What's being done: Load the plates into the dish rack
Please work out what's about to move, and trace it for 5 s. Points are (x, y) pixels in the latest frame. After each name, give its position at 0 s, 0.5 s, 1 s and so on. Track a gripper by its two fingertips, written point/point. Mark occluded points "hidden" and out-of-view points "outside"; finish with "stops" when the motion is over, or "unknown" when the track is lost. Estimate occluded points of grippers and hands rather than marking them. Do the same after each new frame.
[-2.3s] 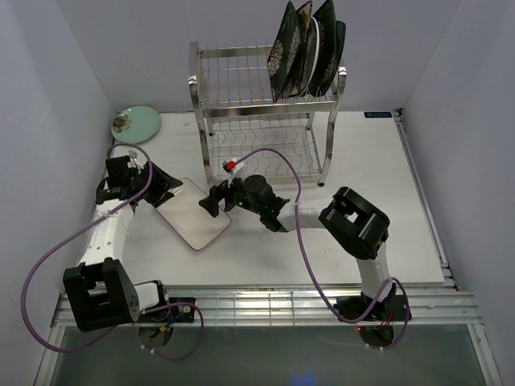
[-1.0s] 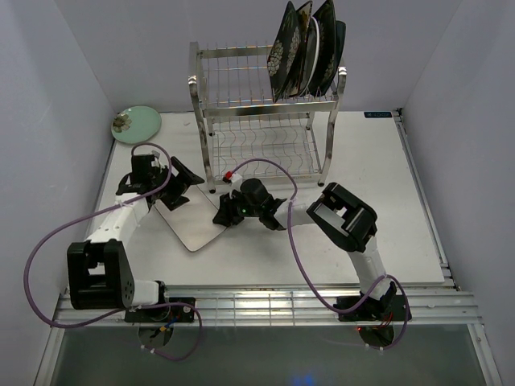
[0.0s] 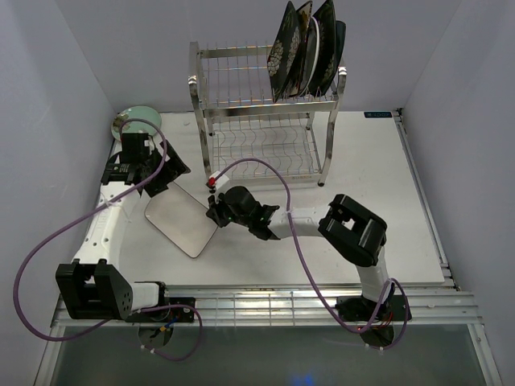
white rectangular plate: (182, 220) (188, 216) (185, 215) (185, 215) (183, 216) (182, 217) (186, 217) (194, 216) (199, 214) stops
robot's left gripper: (167, 186)/(188, 170) (169, 200)/(191, 185) (172, 189)/(194, 175) (176, 192)/(193, 182) (183, 188)/(186, 186) (184, 190)/(187, 188) (186, 190)/(189, 189) (193, 189)/(196, 187) (199, 187)/(201, 186) stops
robot's right gripper: (208, 212)/(209, 211) (213, 206)/(214, 205) (209, 207)/(210, 206) (205, 209)/(206, 208) (203, 209)/(204, 209) (197, 213)/(203, 208) (192, 220)/(207, 206) (198, 235)/(219, 218) (206, 240)/(226, 225) (202, 241)/(221, 226) (201, 246)/(219, 232)

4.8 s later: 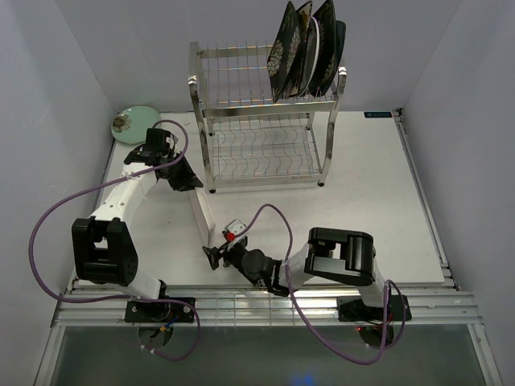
white rectangular plate: (202, 214) (201, 214) (201, 214) (200, 215) (200, 215) (201, 215) (196, 201) (190, 181) (185, 158) (187, 138) (186, 122)
robot's left gripper: (200, 187)/(202, 185) (199, 187)/(201, 185) (197, 187)/(200, 185) (198, 188)/(200, 186) (198, 188)/(200, 186) (198, 188)/(201, 186) (193, 179)/(196, 177) (187, 160)/(189, 159) (182, 136)/(184, 134) (185, 113)/(187, 111) (183, 97)/(185, 96)
robot's right gripper: (203, 246)/(221, 231) (199, 244)/(215, 231) (202, 239)/(212, 231) (194, 241)/(214, 225) (196, 241)/(212, 228) (202, 238)/(212, 230) (198, 232)/(208, 224) (190, 218)/(201, 209) (184, 199)/(197, 190) (185, 180)/(198, 171) (185, 168)/(199, 159)

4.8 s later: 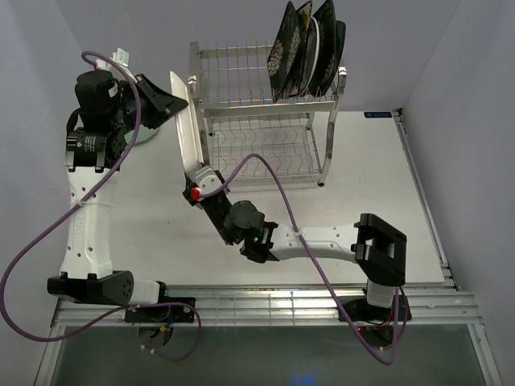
white rectangular plate: (188, 127) (184, 116) (186, 102) (201, 85) (215, 61) (220, 46) (221, 38) (224, 38) (226, 38) (228, 38) (229, 41)
robot's left gripper: (185, 104)/(187, 102) (181, 91)/(183, 89) (180, 77)/(182, 75) (194, 60)/(195, 58) (210, 33)/(211, 31) (214, 20)/(214, 18) (212, 10)/(212, 8) (213, 13)/(213, 10) (217, 13)/(216, 11) (217, 14)/(217, 12) (218, 19)/(218, 17)
robot's right gripper: (185, 172)/(199, 163) (184, 164)/(198, 154) (185, 154)/(200, 144) (200, 135)/(215, 126) (214, 107)/(229, 99) (221, 92)/(235, 83) (221, 83)/(235, 74) (225, 82)/(238, 72) (228, 82)/(241, 71) (228, 83)/(240, 73) (229, 85)/(242, 75)

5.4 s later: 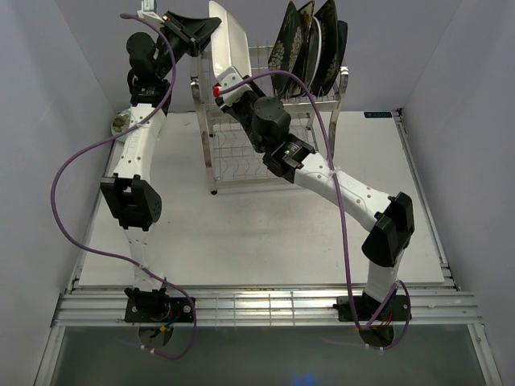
white rectangular plate: (230, 45) (234, 45) (240, 45) (249, 46) (253, 49) (256, 53) (260, 60) (263, 67) stops
two-tier metal dish rack: (267, 117) (268, 117) (268, 118) (270, 119) (273, 121) (276, 124) (279, 127) (282, 130) stops
robot's left gripper: (221, 23)/(221, 20) (223, 26)/(223, 23) (235, 27)/(236, 23) (242, 44)/(242, 40) (238, 55)/(239, 50) (203, 36)/(203, 32) (188, 76)/(193, 73) (187, 108)/(194, 104) (187, 109)/(195, 105) (191, 110)/(199, 107) (202, 118)/(211, 116)
robot's right gripper: (232, 87)/(245, 77) (234, 87)/(247, 78) (241, 76)/(255, 71) (246, 74)/(260, 70) (257, 69)/(270, 66) (263, 72)/(274, 69) (270, 83)/(281, 80) (277, 93)/(290, 90) (277, 95)/(302, 91) (275, 86)/(306, 80) (268, 67)/(301, 59)

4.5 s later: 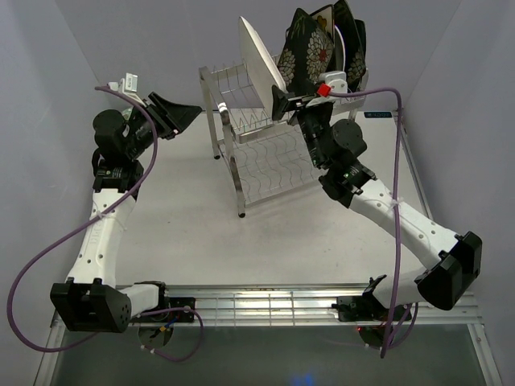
white rectangular plate: (262, 69) (260, 69) (260, 69) (259, 69) (255, 66) (252, 63) stops
robot's left gripper: (192, 111)/(200, 107) (203, 119)/(212, 117) (215, 121)/(228, 120) (220, 117)/(230, 115) (219, 112)/(224, 111) (210, 105)/(215, 104) stops
robot's right gripper: (275, 85)/(306, 79) (266, 67)/(299, 59) (256, 59)/(290, 48) (254, 58)/(286, 47) (249, 61)/(275, 50) (240, 68)/(266, 57) (245, 73)/(269, 64) (245, 79)/(268, 72) (258, 79)/(268, 77) stops

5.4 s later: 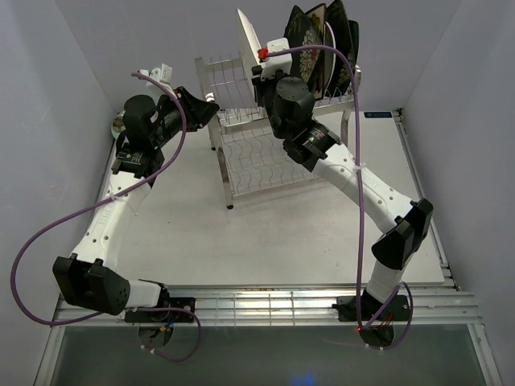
white rectangular plate: (252, 61) (252, 59) (254, 63) (253, 61) (256, 53) (265, 45) (277, 43) (278, 49) (279, 54) (279, 58) (278, 62)
robot's right gripper: (259, 73)/(268, 70) (259, 65)/(269, 63) (268, 43)/(276, 41) (267, 42)/(275, 39) (268, 29)/(275, 26) (275, 22)/(282, 20) (296, 19)/(303, 18) (298, 25)/(305, 23) (296, 35)/(302, 33) (298, 34)/(305, 33) (292, 45)/(298, 44)

